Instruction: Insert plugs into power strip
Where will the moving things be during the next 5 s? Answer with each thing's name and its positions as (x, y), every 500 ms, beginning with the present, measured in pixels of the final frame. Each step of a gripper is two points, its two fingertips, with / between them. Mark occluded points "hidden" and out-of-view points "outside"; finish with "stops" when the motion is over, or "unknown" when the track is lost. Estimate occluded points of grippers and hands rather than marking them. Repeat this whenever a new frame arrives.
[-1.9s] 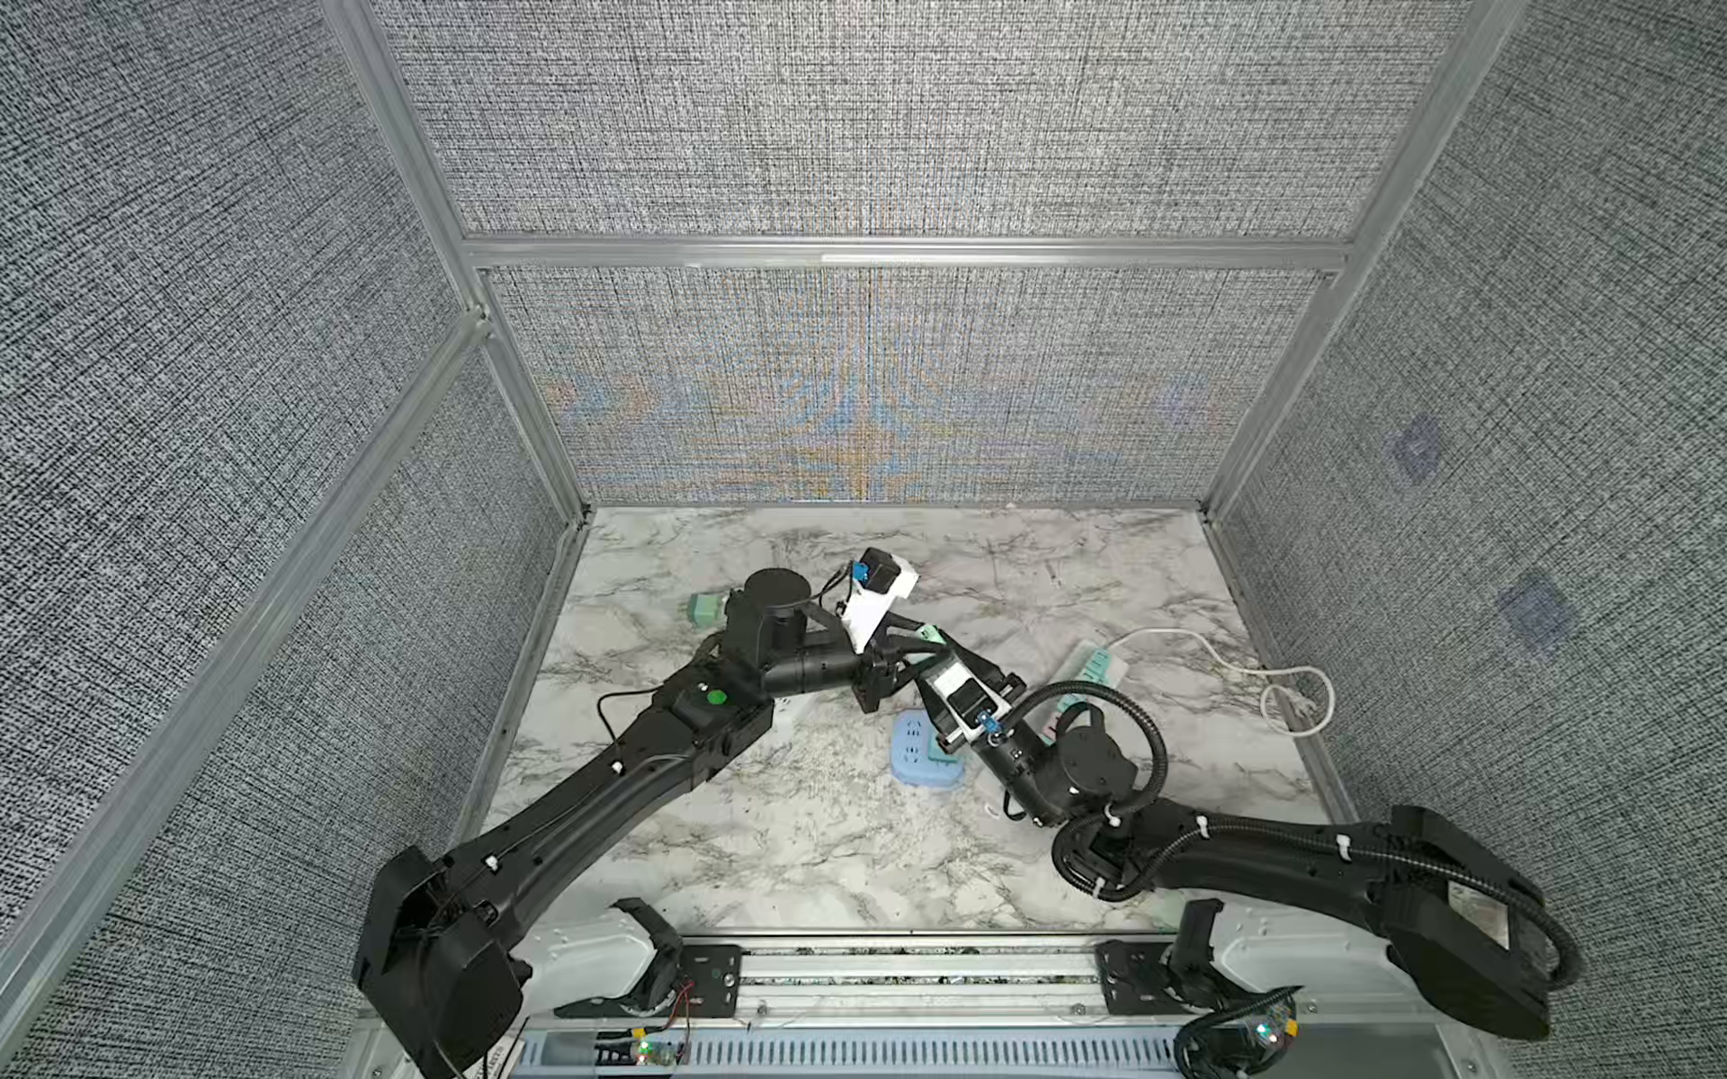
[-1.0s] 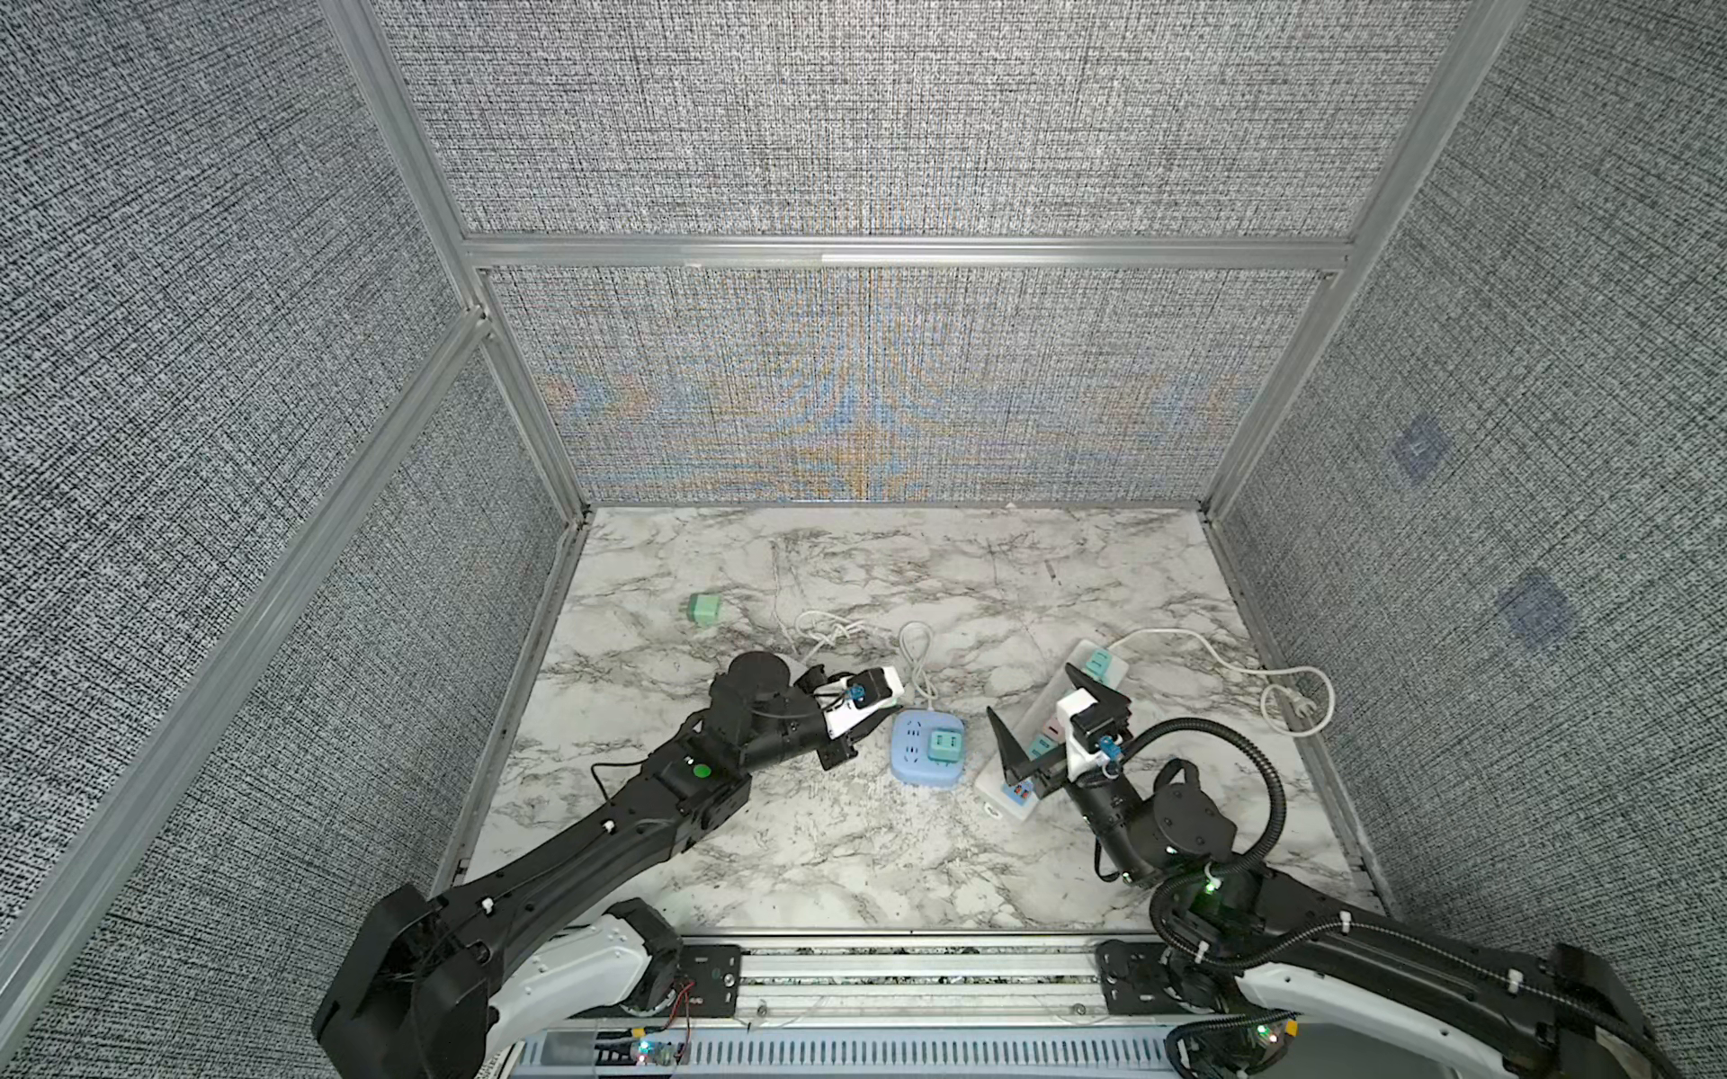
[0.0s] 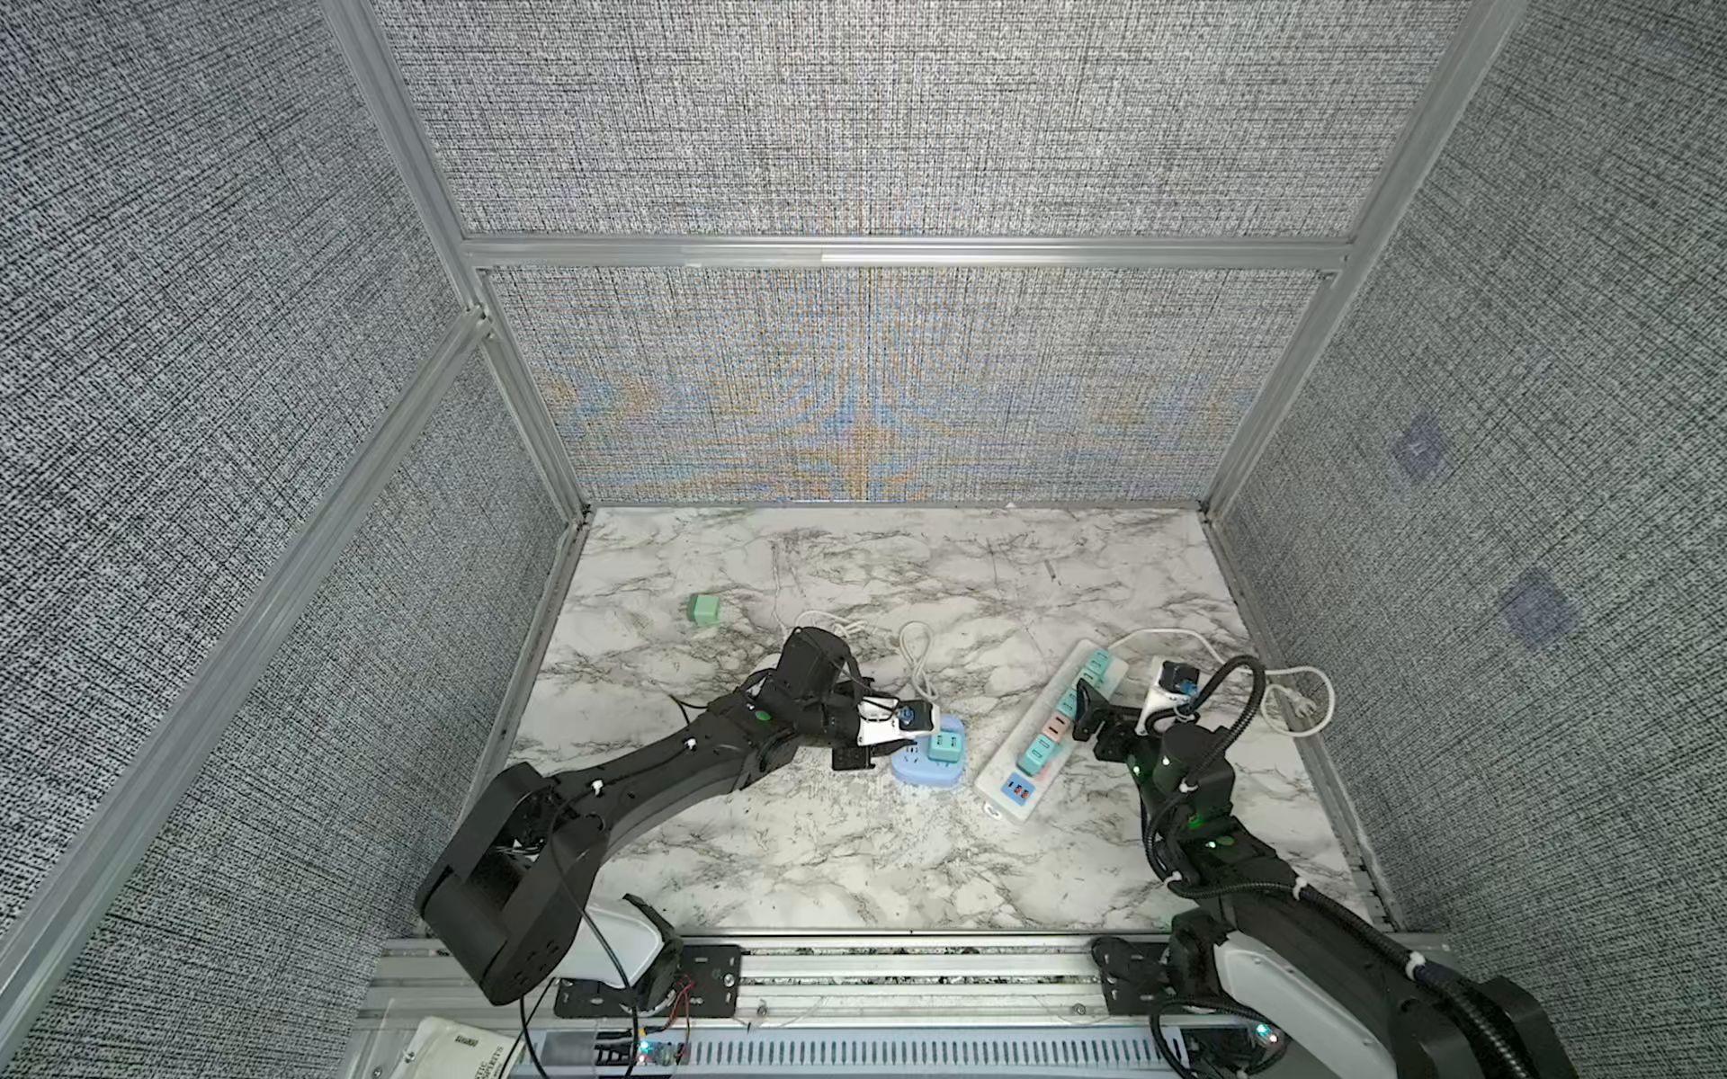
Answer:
left gripper: (915, 723)/(909, 747) (923, 728)/(917, 753) (923, 731)/(920, 755) (925, 734)/(923, 758) (928, 731)/(926, 755) (931, 728)/(928, 752) (934, 723)/(929, 747) (934, 723)/(930, 747) (880, 668)/(904, 706) (812, 599)/(874, 655) (742, 610)/(812, 610)

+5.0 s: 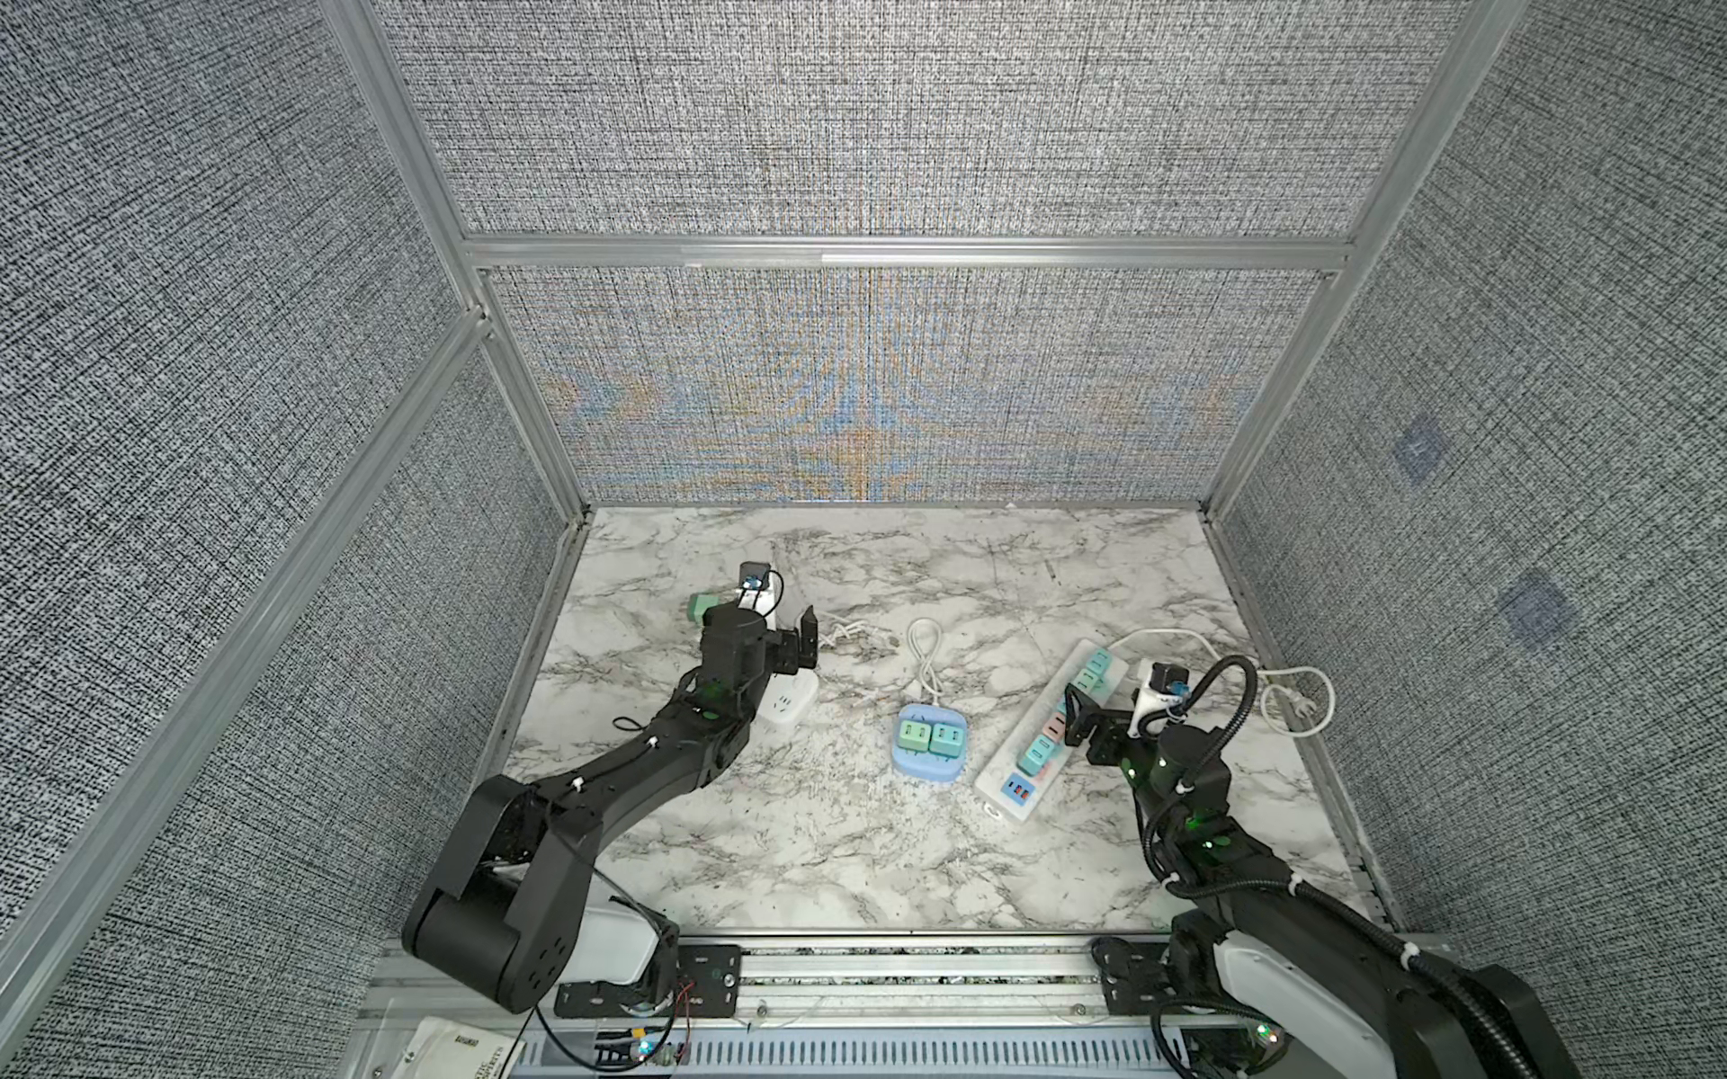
white square power strip: (783, 696) (783, 696) (784, 694) (791, 715) (823, 758) stops
left gripper: (742, 610)/(812, 610) (761, 642)/(820, 639) (776, 652)/(822, 655) (777, 677)/(818, 685) (804, 723)/(837, 736) (810, 736)/(847, 742) (758, 634)/(831, 634) (695, 584)/(766, 582) (683, 575)/(742, 574) (700, 581)/(750, 581) (719, 585)/(758, 585)
right gripper: (1066, 736)/(1069, 685) (1058, 736)/(1055, 682) (1056, 738)/(1051, 684) (1052, 739)/(1047, 685) (1052, 739)/(1047, 685) (1050, 739)/(1044, 685) (1050, 739)/(1044, 682) (1043, 712)/(1033, 651) (1011, 720)/(981, 658) (1006, 725)/(973, 663) (1015, 749)/(983, 685)

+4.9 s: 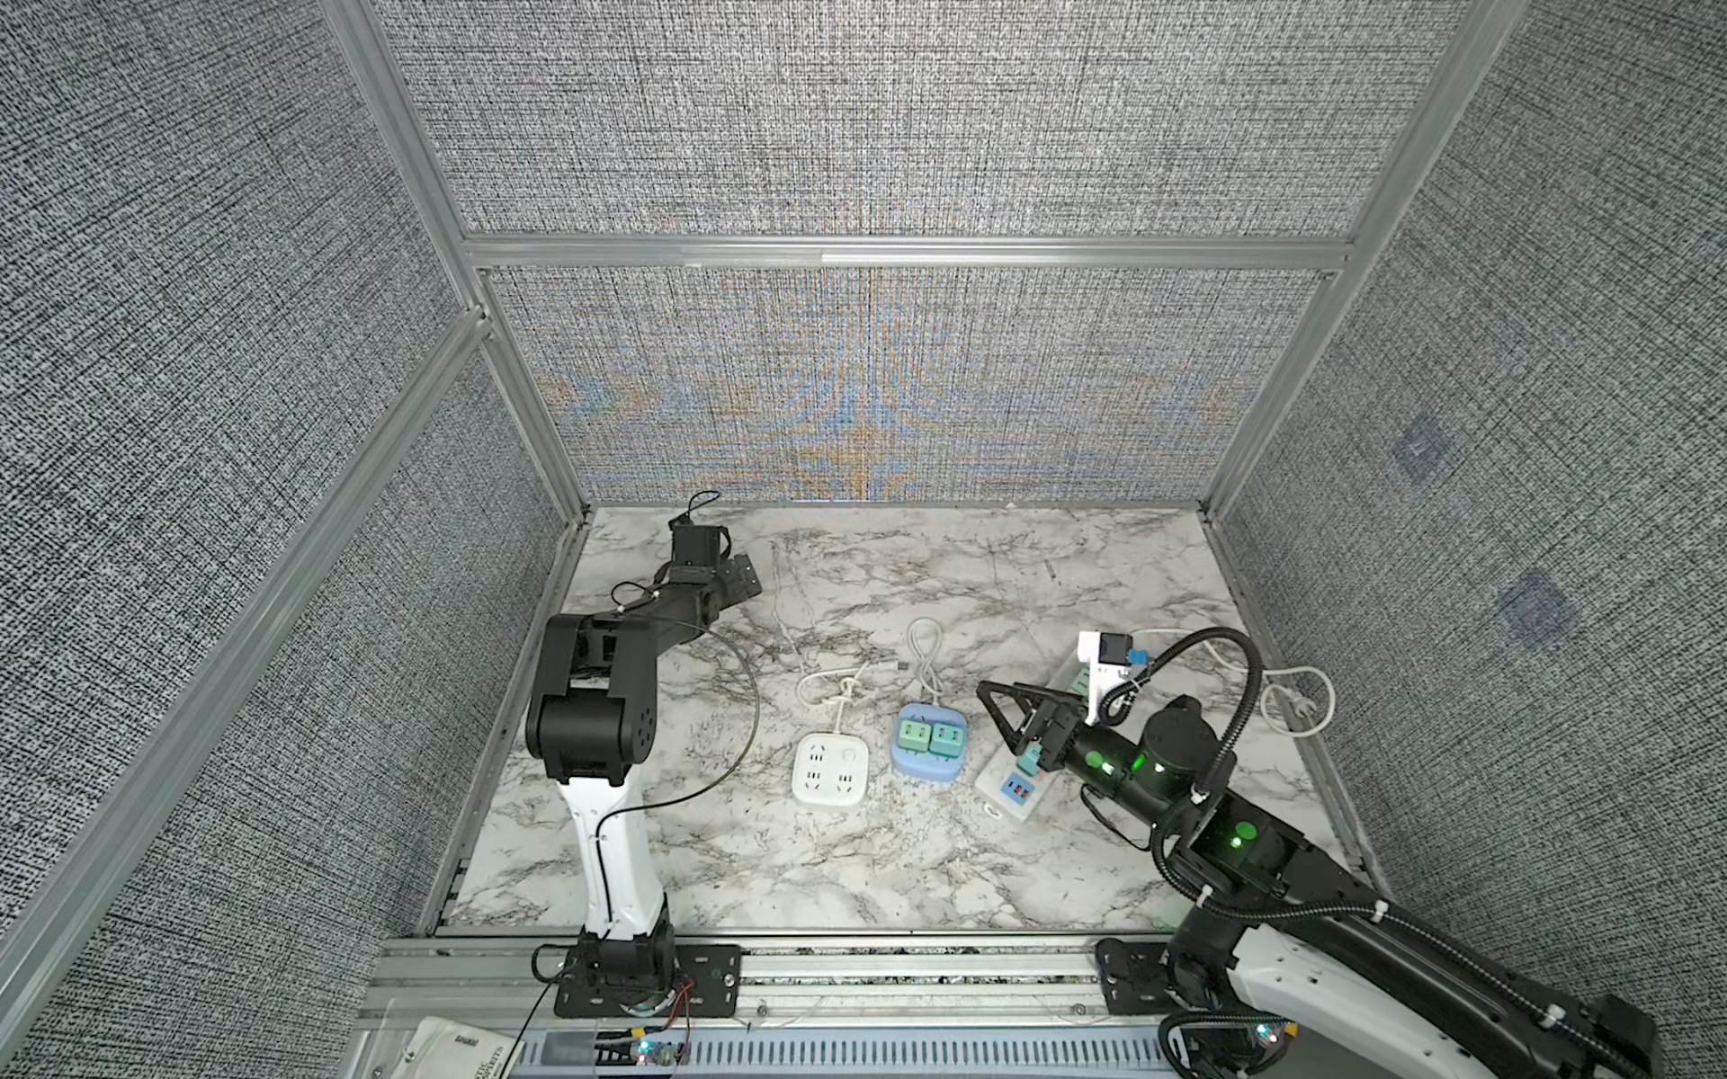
left gripper: (718, 585)/(758, 585) (723, 585)/(756, 585) (726, 572)/(753, 575) (746, 607)/(769, 613) (765, 642)/(786, 651) (795, 674)/(814, 684) (815, 684)/(834, 695) (736, 645)/(769, 656) (680, 615)/(710, 642) (629, 629)/(666, 655) (622, 629)/(663, 655)
right gripper: (1012, 747)/(980, 682) (1028, 755)/(998, 693) (1020, 758)/(990, 696) (1019, 762)/(990, 701) (1018, 766)/(990, 706) (1005, 771)/(976, 711) (975, 769)/(946, 712) (899, 764)/(874, 710) (777, 761)/(766, 715) (745, 766)/(742, 715) (744, 769)/(741, 721)

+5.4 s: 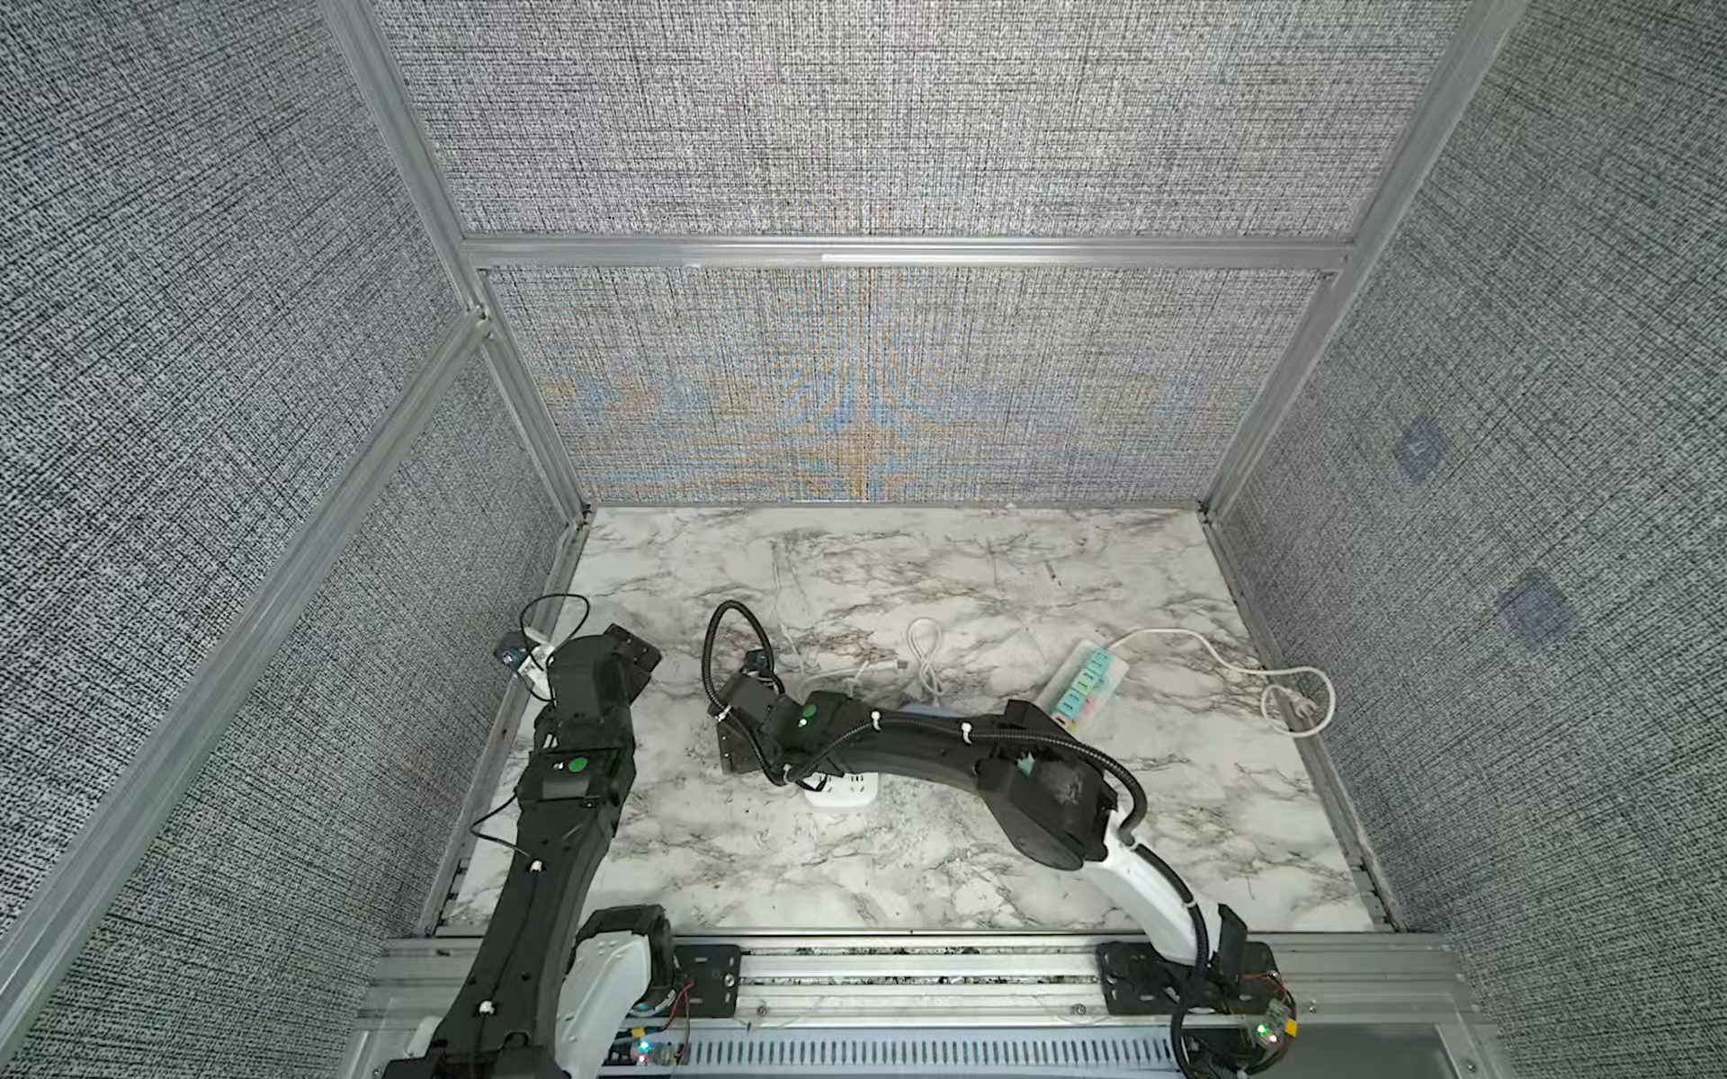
green plug adapter: hidden hidden hidden hidden hidden hidden (956, 710) (938, 697) (925, 678) (923, 669) hidden
left gripper: (618, 629)/(661, 655) (613, 629)/(658, 658) (629, 624)/(666, 663) (659, 621)/(689, 667) (742, 625)/(774, 673) (825, 629)/(859, 679) (889, 637)/(921, 690) (919, 649)/(946, 703) (925, 655)/(948, 695) (922, 655)/(936, 682) (902, 665)/(907, 691)
right gripper: (729, 769)/(723, 723) (745, 774)/(737, 742) (779, 764)/(771, 733) (817, 753)/(811, 724) (867, 741)/(875, 714) (917, 730)/(939, 704) (941, 720)/(970, 695) (925, 710)/(952, 684) (910, 689)/(938, 664) (918, 689)/(948, 658) (991, 720)/(1008, 674)

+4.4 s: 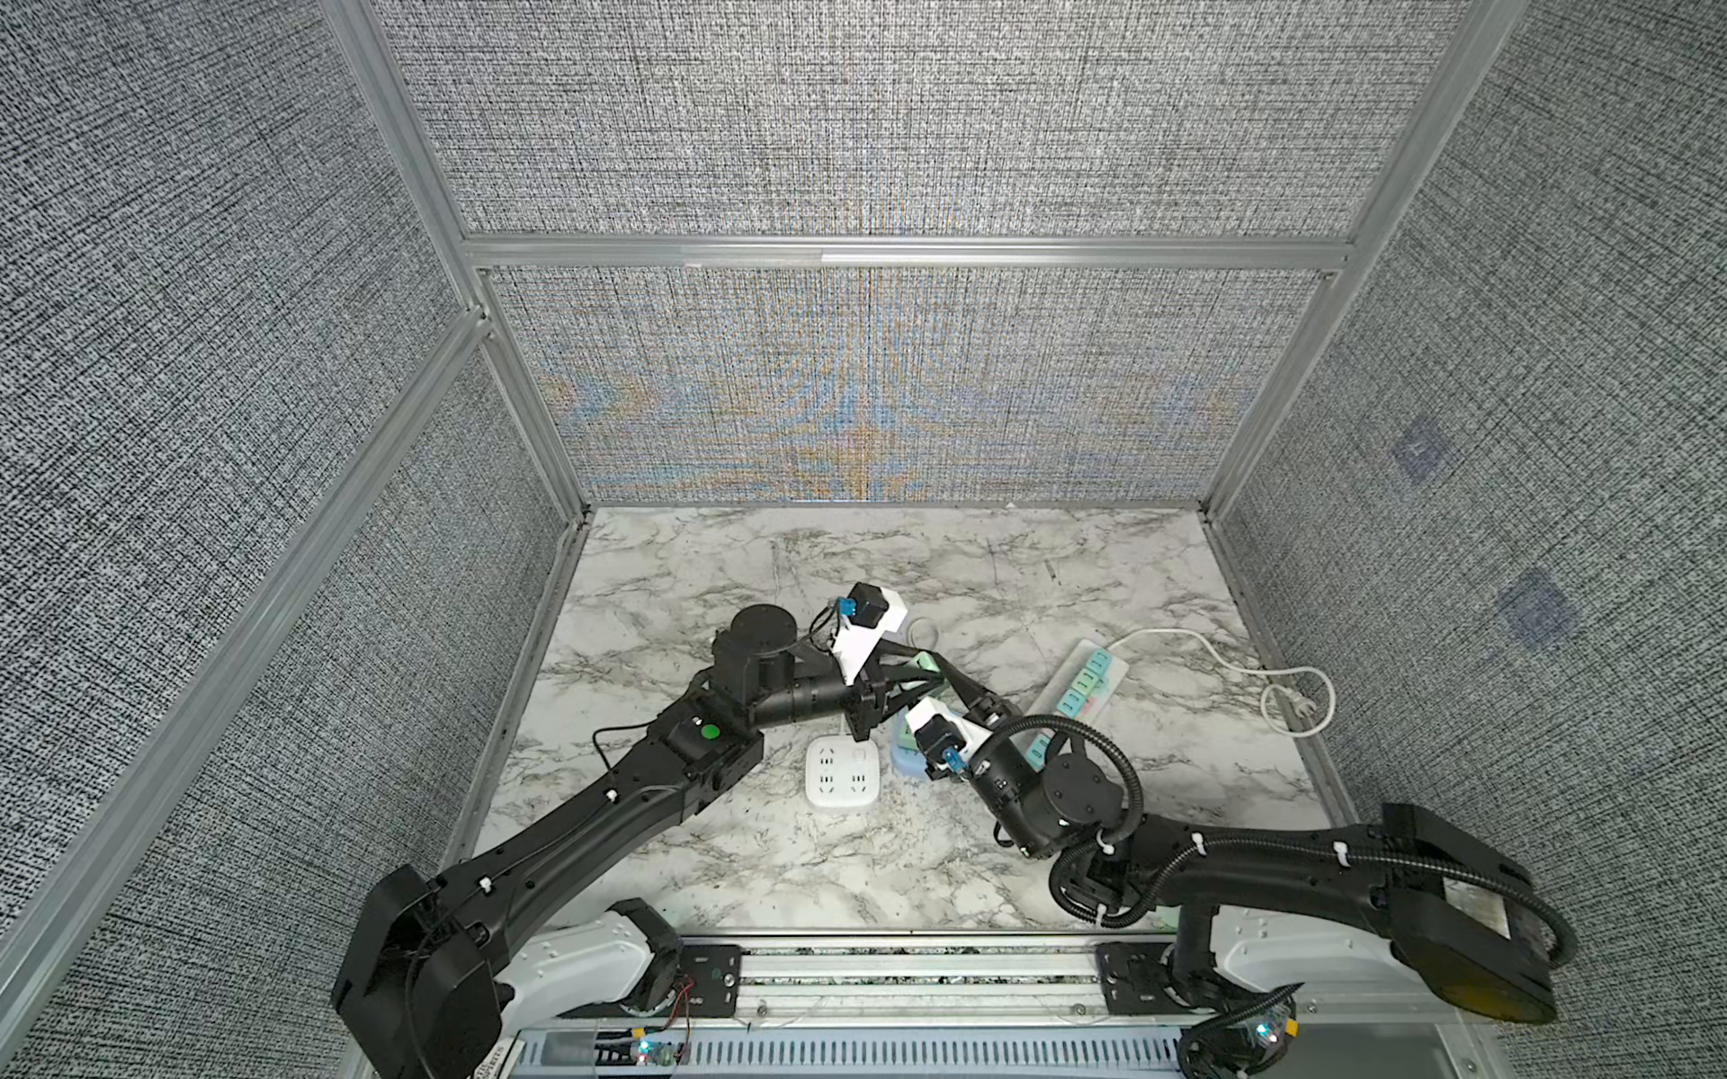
green plug adapter: (923, 669) hidden hidden hidden hidden hidden hidden hidden hidden hidden (863, 774)
left gripper: (925, 653)/(942, 680) (906, 663)/(913, 689) (886, 674)/(884, 698) (865, 703)/(859, 730) (857, 746)/(849, 771) (861, 767)/(858, 791) (867, 767)/(873, 790) (863, 760)/(871, 782) stops
right gripper: (904, 682)/(936, 655) (977, 714)/(996, 671) (1050, 745)/(1057, 686) (1083, 760)/(1094, 698) (1078, 769)/(1087, 707) stops

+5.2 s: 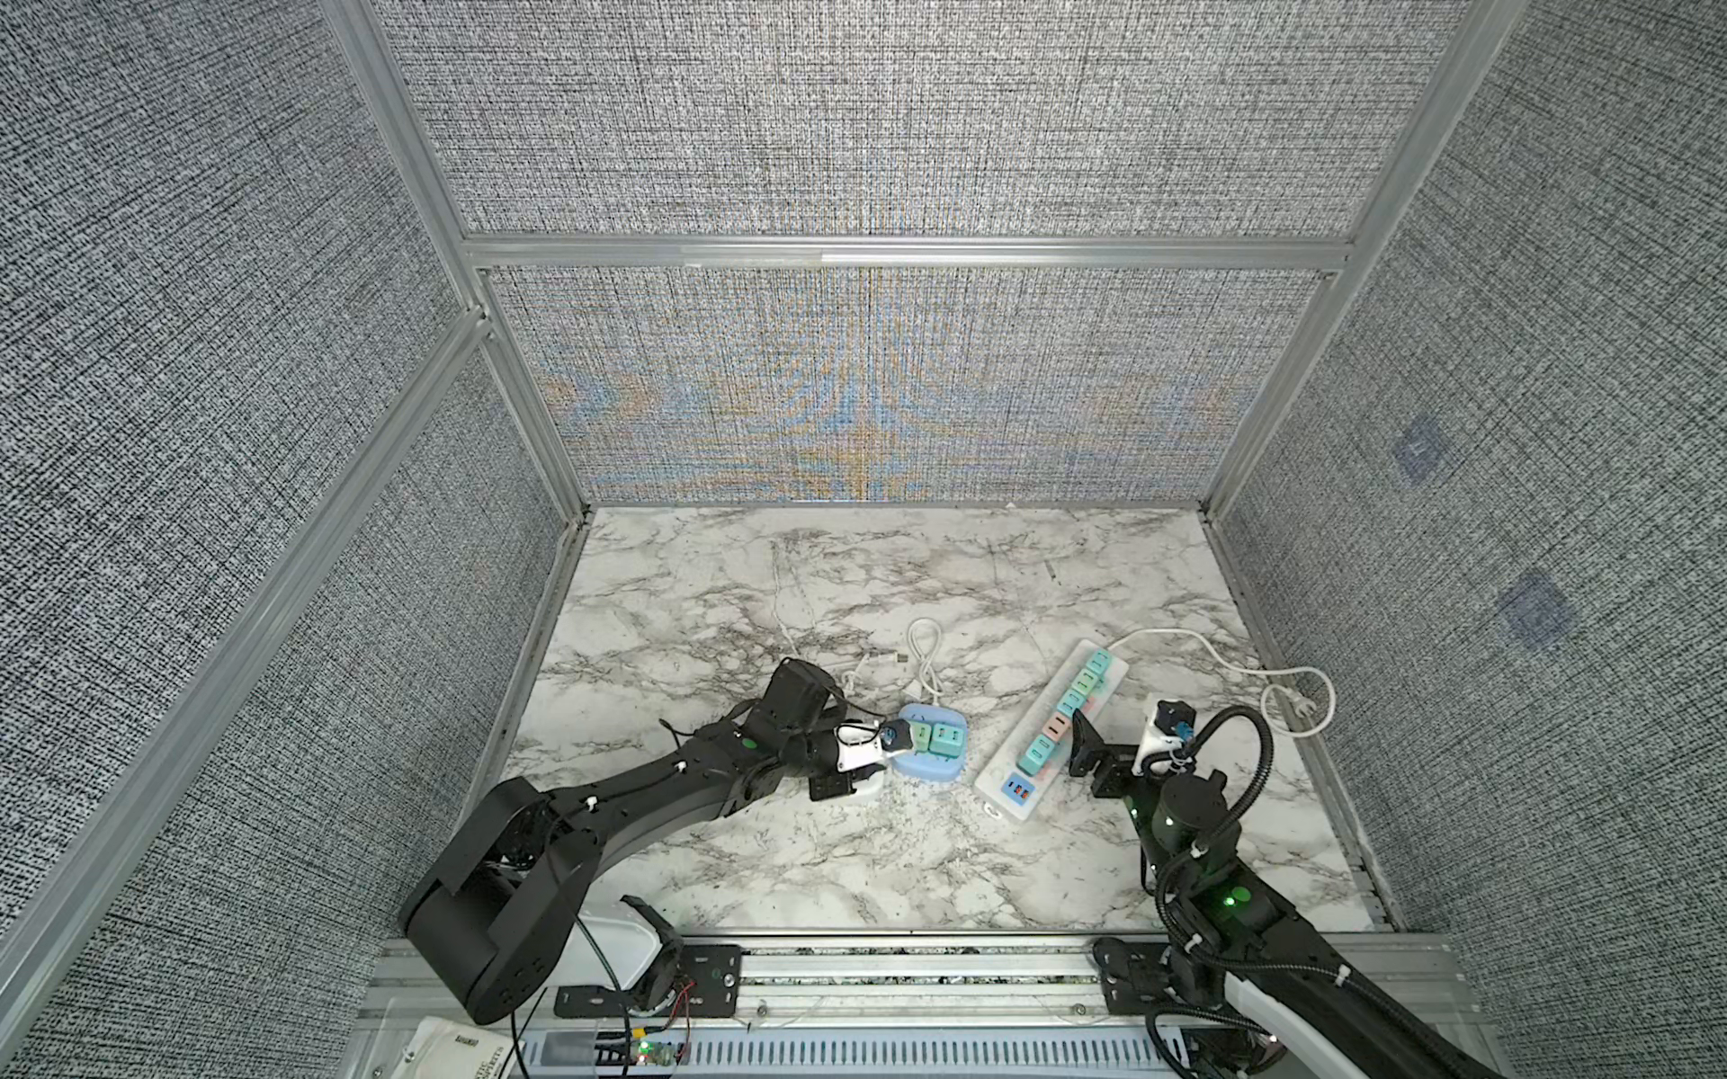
left gripper: (872, 753)/(880, 771) (872, 753)/(880, 773) (872, 753)/(880, 774) (878, 748)/(886, 768) (876, 736)/(886, 757) (872, 728)/(882, 753) (793, 626)/(850, 693) (648, 682)/(729, 685) (630, 670)/(710, 667) (613, 658)/(692, 648) (610, 655)/(688, 645)
right gripper: (1071, 771)/(1077, 709) (1071, 771)/(1077, 709) (1071, 771)/(1077, 709) (1071, 771)/(1077, 709) (1071, 770)/(1077, 708) (1071, 769)/(1077, 707) (1114, 704)/(1139, 645) (1171, 688)/(1193, 650) (1143, 690)/(1161, 653) (1115, 693)/(1129, 655) (1109, 728)/(1123, 686)

